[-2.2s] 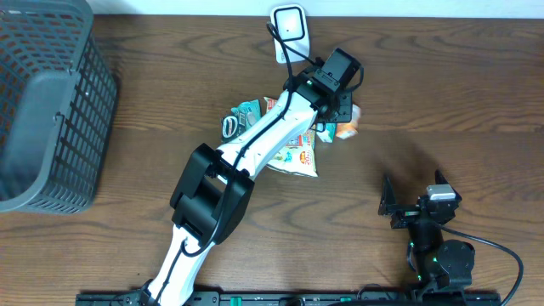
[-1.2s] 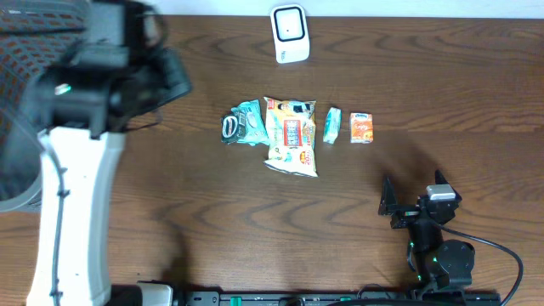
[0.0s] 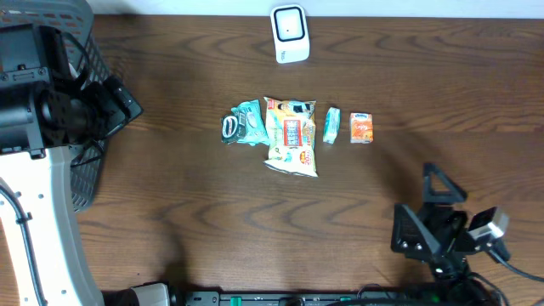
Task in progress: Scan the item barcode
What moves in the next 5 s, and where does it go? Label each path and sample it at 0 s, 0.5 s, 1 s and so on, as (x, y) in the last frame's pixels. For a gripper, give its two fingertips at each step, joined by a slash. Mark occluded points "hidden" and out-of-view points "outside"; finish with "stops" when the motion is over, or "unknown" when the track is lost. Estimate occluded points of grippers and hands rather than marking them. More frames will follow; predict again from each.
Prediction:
orange tissue pack: (361, 128) (361, 128) (361, 128) (361, 128) (361, 128) (355, 127) (345, 116) (355, 116) (371, 141) (377, 145) (369, 140)
robot's right gripper: (399, 202)/(424, 165) (375, 99)/(418, 82) (359, 85)/(403, 80) (362, 110)/(400, 109) (362, 118)/(380, 124) (360, 126)/(360, 126) (345, 108)/(345, 108) (349, 112)/(349, 112) (370, 133)/(385, 134) (357, 143)/(371, 141) (363, 153)/(380, 149)

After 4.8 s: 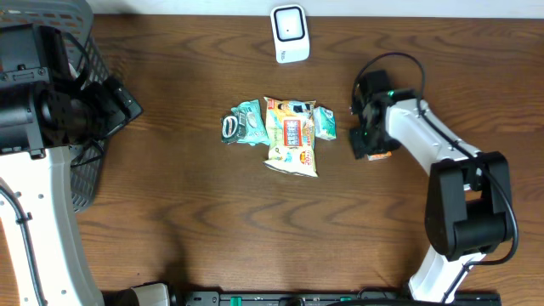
orange tissue pack: (378, 145) (356, 132) (334, 118) (358, 145) (373, 150) (376, 150) (364, 150) (339, 146) (320, 142) hidden hidden
robot's right gripper: (358, 153)/(378, 148) (372, 150)/(372, 150) (334, 124)/(334, 124) (358, 151)/(360, 152) (379, 137)/(393, 143) (374, 148)/(391, 152) (363, 153)/(363, 153) (334, 136)/(334, 136) (317, 135)/(317, 135) (306, 135)/(306, 135) (307, 84)/(307, 84)

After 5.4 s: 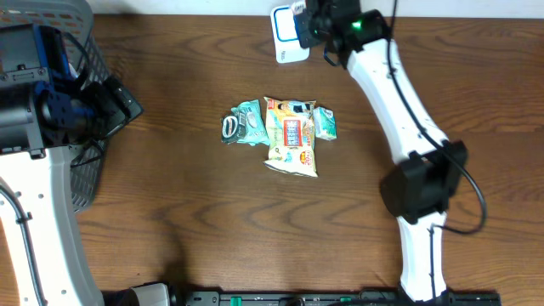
teal tissue pack: (324, 123) (324, 123) (324, 123) (324, 123) (324, 123) (324, 123) (325, 122) (330, 117) (335, 111) (348, 116) (367, 132)
robot's right gripper: (308, 16)/(308, 16) (289, 13)/(289, 13) (298, 23)/(298, 23) (438, 43)/(438, 43) (476, 75)/(513, 71) (390, 76)/(405, 80) (324, 110)/(336, 109) (311, 127)/(326, 122) (328, 122)/(328, 122) (345, 118)/(345, 118) (387, 131)/(402, 139)

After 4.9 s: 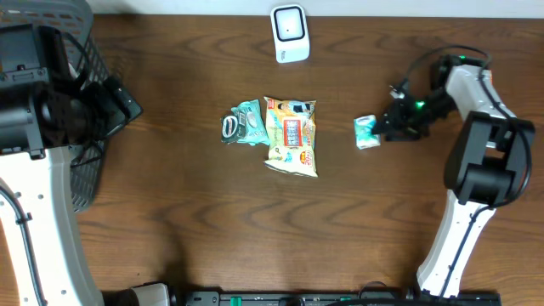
teal tissue pack: (366, 132) (370, 133) (369, 135) (351, 130) (327, 121) (305, 124) hidden hidden hidden hidden (458, 79)
robot's right gripper: (376, 133)/(389, 139) (382, 124)/(398, 129) (372, 139)/(374, 140) (349, 127)/(349, 127) (323, 125)/(323, 125) (307, 130)/(307, 130) (299, 24)/(299, 24) (293, 26)/(293, 26) (314, 27)/(314, 27) (440, 63)/(446, 60) (423, 78)/(462, 78)

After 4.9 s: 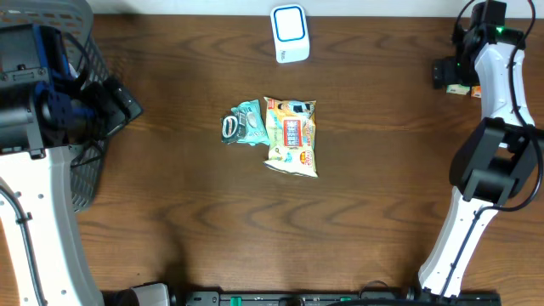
large yellow snack bag: (291, 137) (291, 137) (290, 139) (292, 148) (295, 150) (304, 162) (305, 163) (306, 164) (306, 166) (310, 170) (312, 169)
robot's right gripper: (437, 80)/(478, 78) (343, 94)/(355, 99) (299, 142)/(299, 142) (294, 178)/(294, 178) (274, 152)/(274, 152) (297, 170)/(297, 170) (309, 141)/(309, 141) (318, 155)/(328, 154) (298, 187)/(305, 185) (277, 172)/(315, 158) (281, 178)/(314, 160)

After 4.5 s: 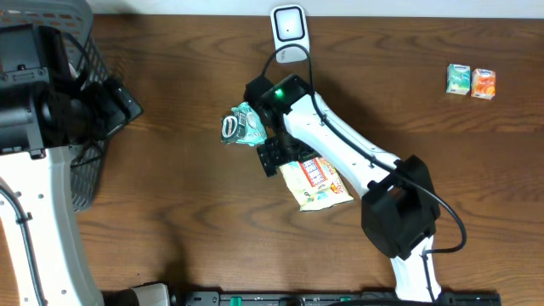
large yellow snack bag: (310, 170) (312, 169) (314, 167) (317, 162) (335, 165) (335, 165) (335, 166) (335, 167) (348, 163) (349, 159) (346, 154)
robot's right gripper: (277, 172)/(315, 158) (281, 178)/(314, 160) (312, 156)/(312, 156) (307, 150)/(307, 150) (361, 144)/(378, 153) (337, 161)/(337, 161) (342, 189)/(342, 189) (327, 152)/(337, 151) (357, 140)/(376, 140) (338, 192)/(355, 190) (338, 139)/(378, 138)

